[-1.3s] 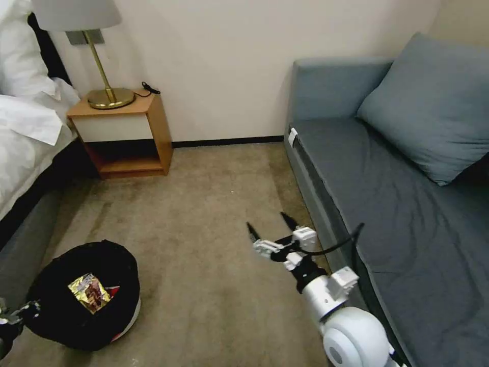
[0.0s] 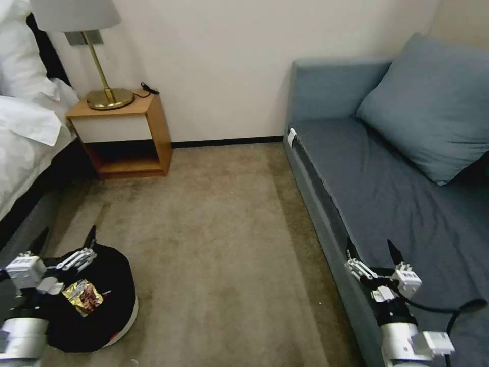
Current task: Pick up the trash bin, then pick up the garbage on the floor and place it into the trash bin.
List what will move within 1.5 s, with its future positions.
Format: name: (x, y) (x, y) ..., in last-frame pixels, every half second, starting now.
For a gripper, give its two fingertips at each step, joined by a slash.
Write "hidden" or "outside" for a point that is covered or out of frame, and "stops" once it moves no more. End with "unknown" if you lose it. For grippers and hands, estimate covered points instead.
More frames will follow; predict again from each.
robot's left gripper: (49, 228)/(97, 226) (85, 240)/(132, 242) (97, 250)/(142, 252) (97, 250)/(141, 251)
robot's right gripper: (392, 244)/(352, 240) (373, 238)/(333, 240) (362, 229)/(323, 233) (362, 229)/(324, 233)

